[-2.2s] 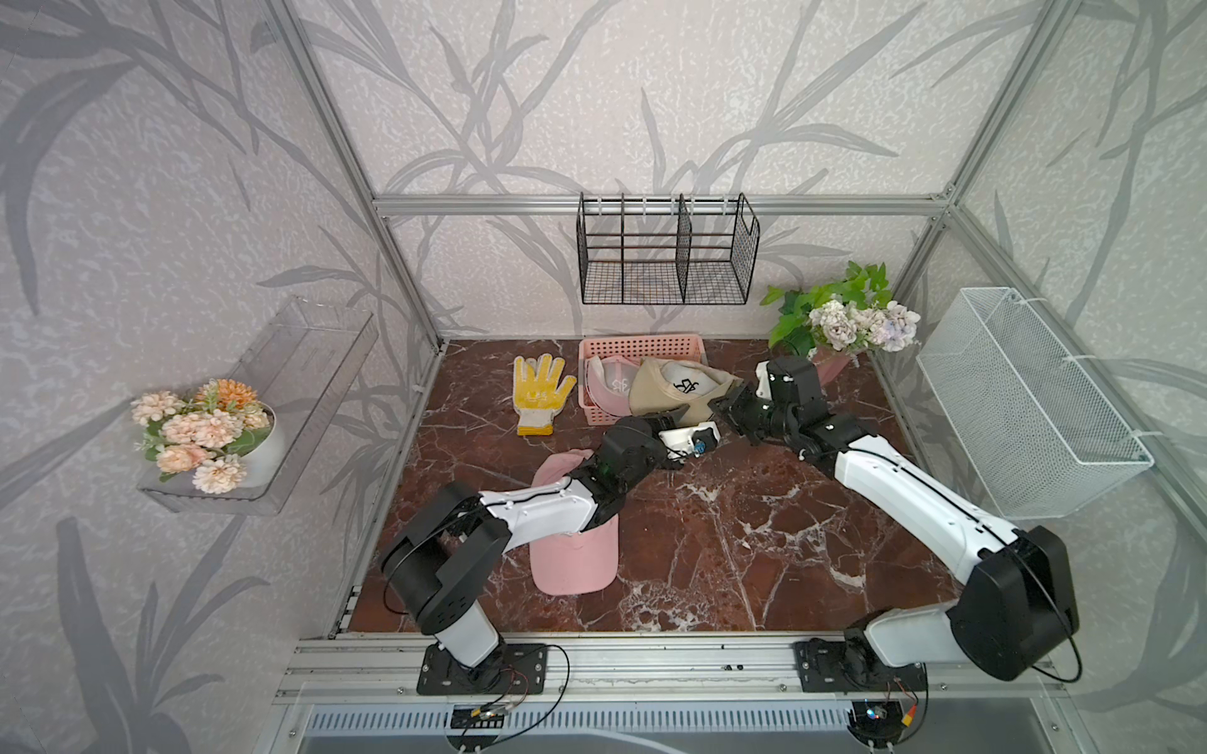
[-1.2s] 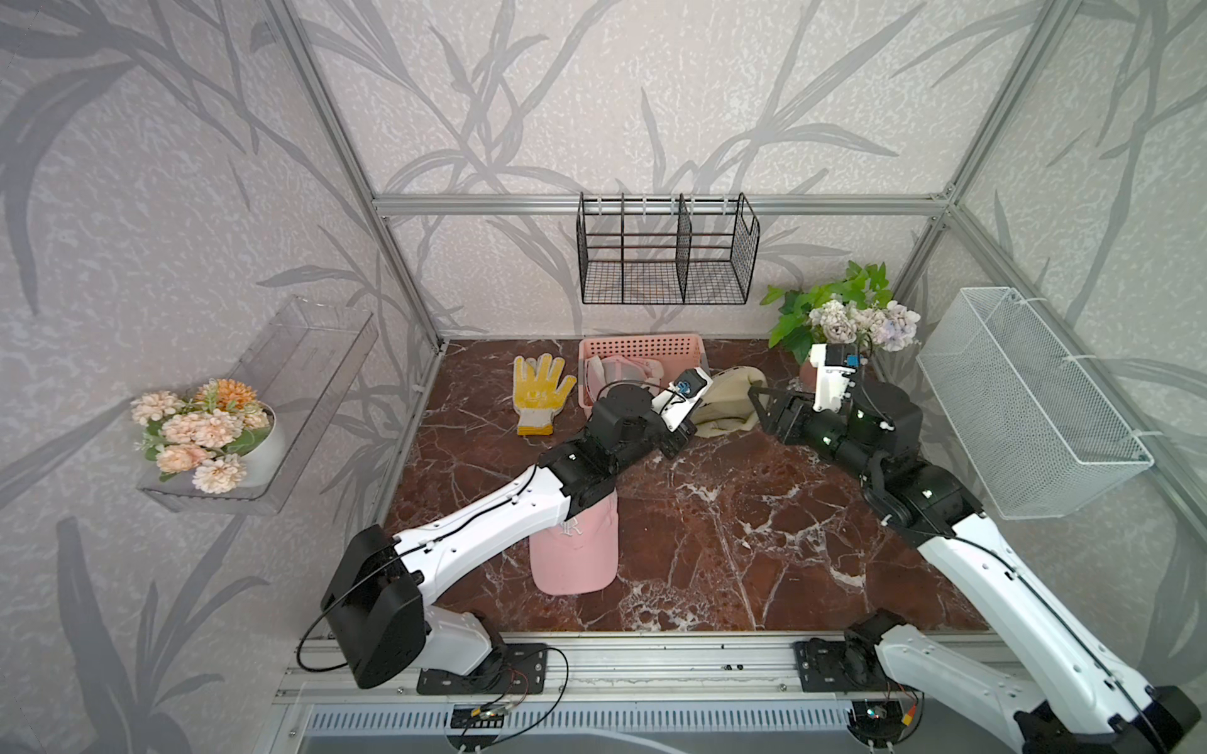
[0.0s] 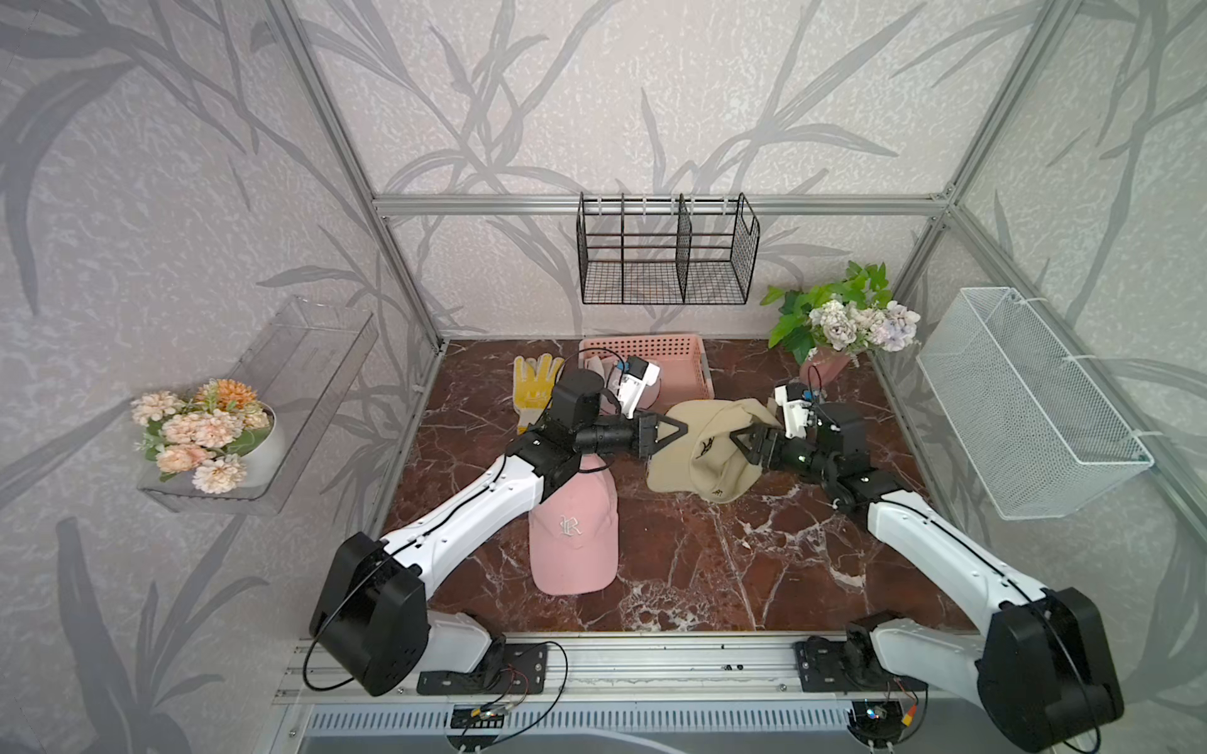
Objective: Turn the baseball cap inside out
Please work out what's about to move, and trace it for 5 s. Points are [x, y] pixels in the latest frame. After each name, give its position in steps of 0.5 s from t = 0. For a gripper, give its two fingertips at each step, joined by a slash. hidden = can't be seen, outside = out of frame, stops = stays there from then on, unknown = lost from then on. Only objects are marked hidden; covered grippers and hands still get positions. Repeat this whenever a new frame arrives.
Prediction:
beige baseball cap: [709, 449] [709, 447] [703, 440] [702, 437] [690, 408] [694, 392] [704, 390] [719, 401] [714, 461] [712, 465] [706, 451]
robot's left gripper: [685, 429]/[686, 430] [686, 425]/[687, 425] [661, 411]/[663, 411] [659, 421]/[661, 421] [658, 390]/[659, 389] [665, 389]/[666, 387] [654, 395]/[676, 375] [638, 357]/[685, 384] [683, 375]/[704, 433] [707, 424]/[710, 443] [699, 429]/[700, 432]
robot's right gripper: [730, 435]/[749, 438] [721, 441]/[726, 440] [723, 451]/[724, 450] [734, 451]/[749, 447] [689, 472]/[713, 443] [678, 448]/[702, 422] [700, 422]/[702, 420] [737, 418]/[740, 416] [731, 452]/[733, 450] [728, 455]/[730, 452] [728, 453]/[740, 442]

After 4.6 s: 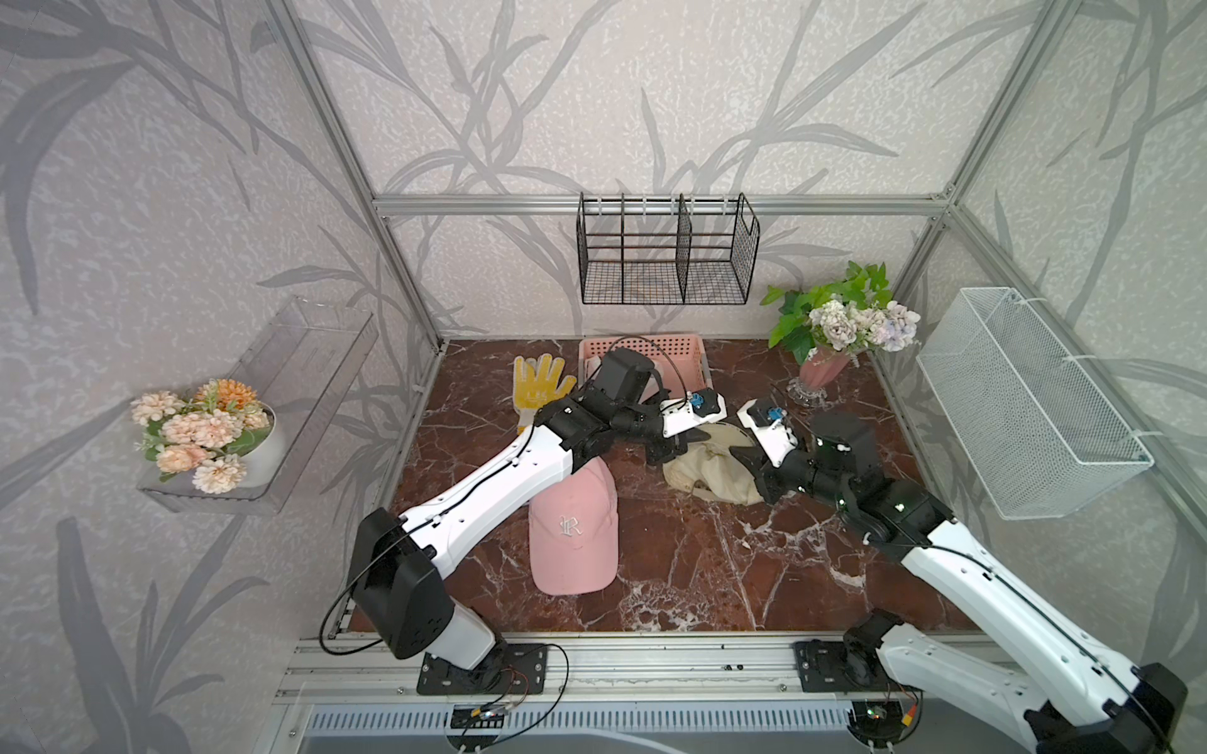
beige baseball cap: [715, 462] [703, 447] [706, 441] [709, 437] [714, 432] [717, 418] stops
robot's left gripper: [707, 434]/[708, 436] [694, 422]/[695, 425] [692, 413]/[693, 416] [698, 415]/[699, 417] [698, 405]/[699, 408] [696, 385]/[698, 387] stops
robot's right gripper: [729, 451]/[733, 447] [730, 455]/[741, 445] [736, 446]/[738, 445] [754, 420]/[762, 422] [751, 436]/[773, 439] [746, 441]/[775, 431] [717, 447]/[722, 444] [711, 436]/[712, 435] [711, 414]/[712, 414] [712, 392]/[712, 391] [741, 389]/[742, 389]

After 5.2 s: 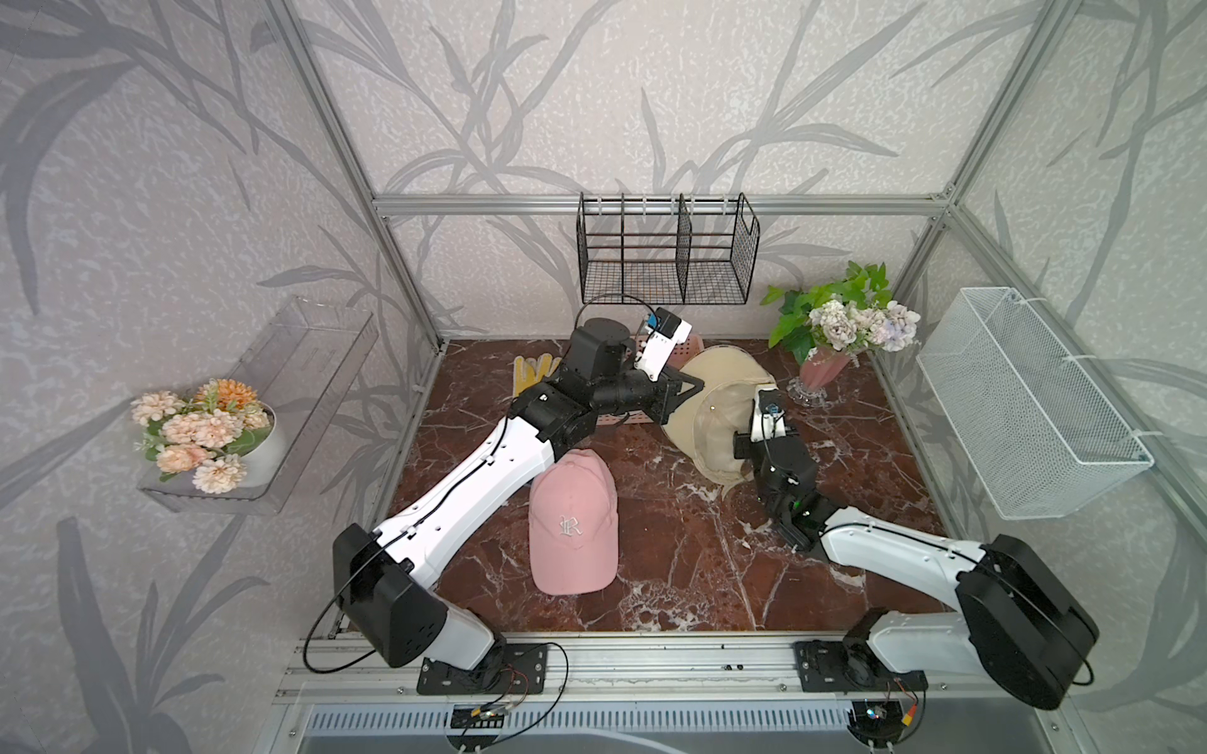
beige baseball cap: [720, 415] [720, 413] [722, 413] [715, 407] [688, 394] [694, 394] [708, 400] [712, 414] [708, 439] [676, 480] [662, 505]
robot's left gripper: [699, 383]/[701, 384] [699, 382]/[701, 384] [702, 382]/[704, 383] [693, 376]/[695, 378] [683, 376]/[684, 379] [692, 413]/[693, 416] [705, 422]/[705, 425] [712, 428]/[713, 436] [700, 442]/[708, 495] [651, 406]/[690, 449] [634, 405]/[678, 442]
robot's right gripper: [755, 401]/[756, 401] [735, 417]/[737, 417] [688, 448]/[689, 447] [699, 438]/[723, 424] [772, 403]/[791, 414] [764, 409]/[770, 430] [757, 403]/[760, 422] [753, 411]/[754, 412] [746, 417]/[747, 418] [691, 435]/[691, 436] [692, 478]/[694, 479]

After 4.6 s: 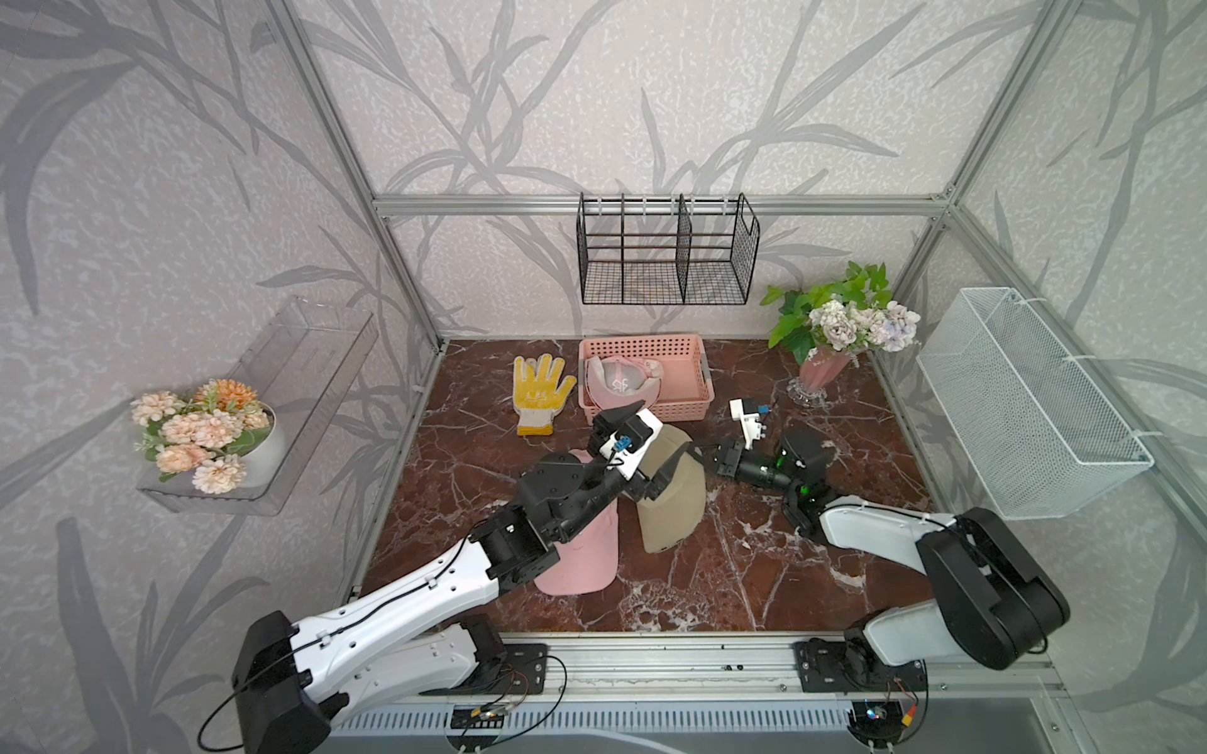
beige baseball cap: [668, 488] [660, 509] [653, 530] stops
pink baseball cap: [622, 385] [622, 385] [622, 385] [622, 385] [622, 385] [622, 385] [621, 383] [627, 377] [680, 363] [724, 405] [725, 431]
robot's left gripper: [644, 404]/[686, 444] [634, 406]/[678, 441] [634, 407]/[676, 441] [623, 393]/[663, 425] [647, 385]/[670, 414] [642, 392]/[655, 408] [641, 397]/[646, 403] [637, 374]/[639, 376] [664, 356]/[666, 359] [690, 410]/[691, 413] [691, 418]/[693, 422]
robot's right gripper: [687, 445]/[687, 446] [693, 483]/[696, 485] [687, 496]/[698, 497] [708, 460]/[732, 458] [739, 464]/[767, 465] [740, 467]/[768, 467] [738, 468]/[766, 469] [741, 466]/[768, 467] [747, 411]/[778, 399] [740, 409]/[771, 385] [737, 422]/[743, 415]

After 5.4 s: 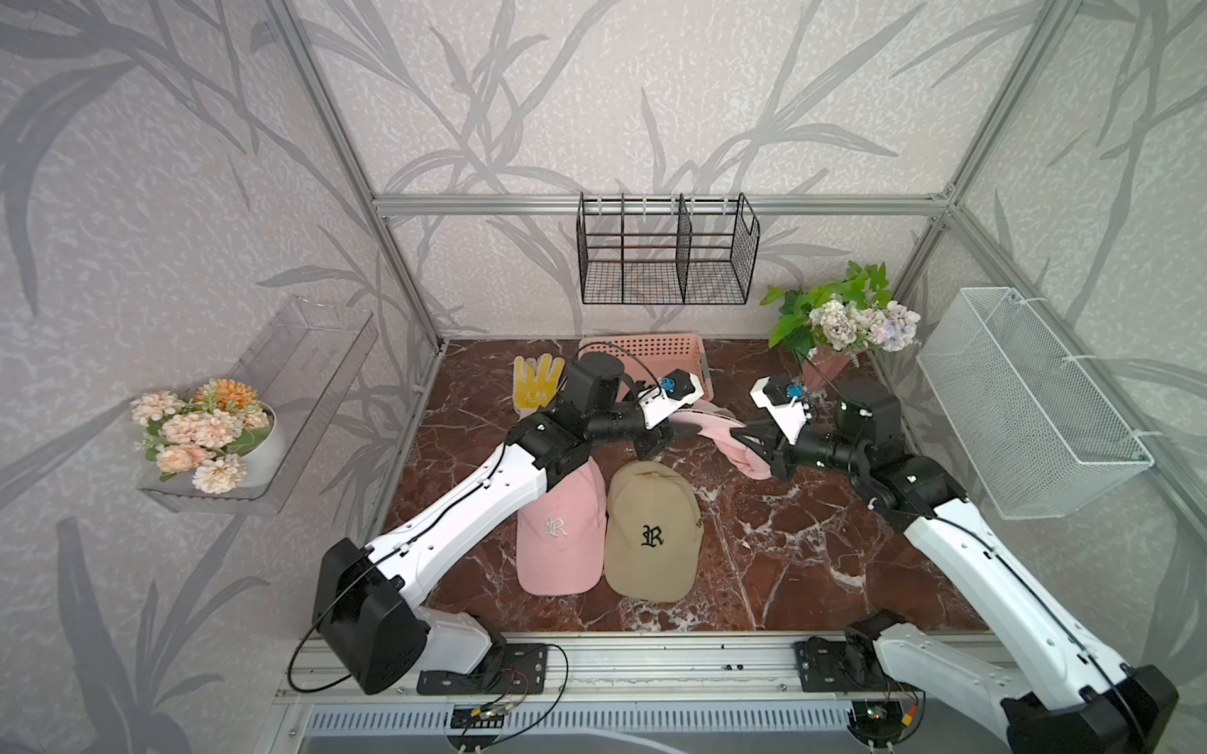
pink baseball cap: [726, 441] [730, 443] [726, 411] [722, 400] [722, 411] [720, 415] [716, 405] [715, 402] [692, 384] [695, 375] [700, 375]
robot's left gripper: [691, 407]/[700, 430] [698, 431]/[699, 434] [691, 412]/[693, 415] [694, 406]/[696, 407] [697, 418]/[699, 420] [702, 419]/[703, 421] [693, 406]/[694, 407] [678, 398]/[680, 399] [671, 383]/[672, 382] [667, 373]/[668, 370] [674, 374]/[675, 371]
robot's right gripper: [732, 432]/[734, 428] [732, 431]/[743, 416] [756, 415]/[787, 397] [725, 423]/[745, 415] [740, 400]/[763, 399] [725, 408]/[742, 406] [726, 409]/[728, 409] [751, 406]/[753, 406] [739, 423]/[764, 410] [701, 436]/[729, 407] [699, 415]/[729, 390]

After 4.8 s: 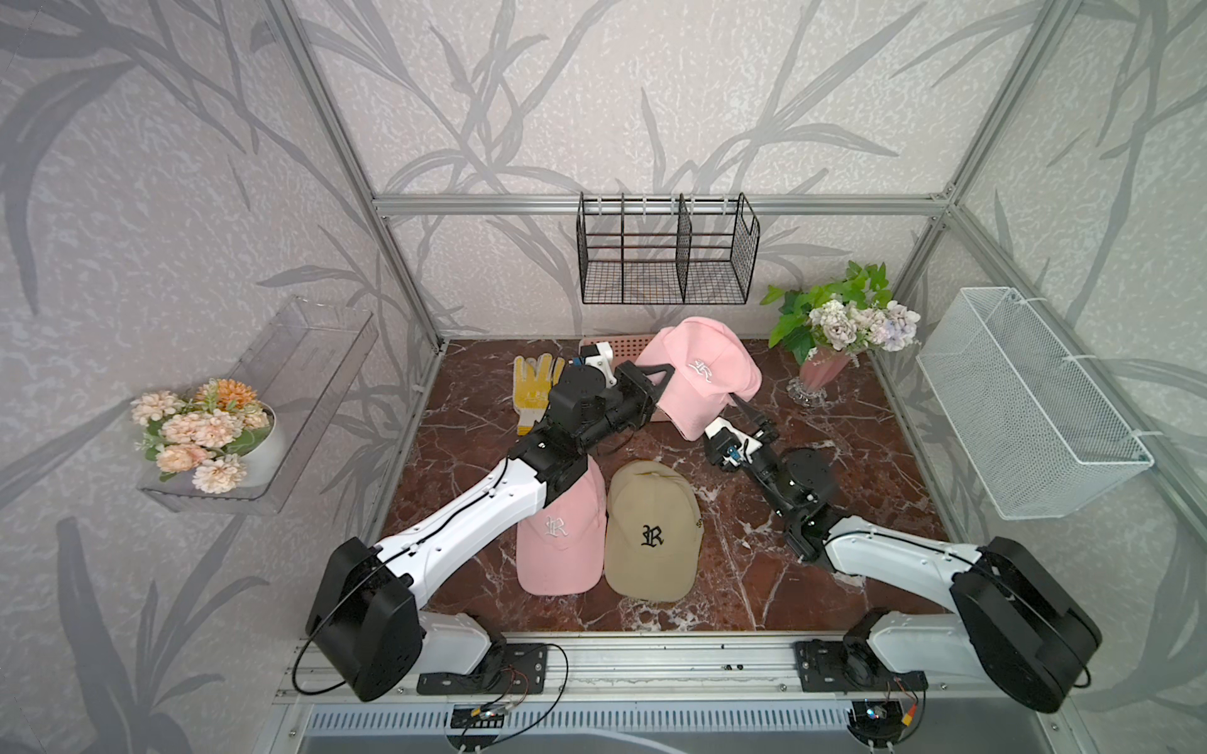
pink baseball cap: [698, 373] [703, 377] [719, 378] [725, 395] [716, 427] [719, 435] [720, 425] [730, 420] [728, 407] [724, 383] [737, 385]
robot's left gripper: [671, 372]/[672, 369] [674, 377]/[676, 368] [657, 395]/[677, 363] [632, 356]/[677, 379] [677, 375]/[698, 417] [698, 402]/[700, 406] [693, 399]/[695, 403] [696, 394]/[698, 397] [690, 378]/[693, 381] [690, 362]/[693, 364] [703, 369]/[705, 370]
robot's right gripper: [699, 420]/[730, 393] [711, 395]/[720, 389] [733, 384]/[737, 382] [759, 382]/[763, 380] [744, 422]/[747, 419] [741, 425]/[745, 422] [748, 421]/[762, 414] [781, 409]/[789, 408] [776, 414]/[803, 410] [728, 442]/[756, 417] [702, 443]/[720, 422]

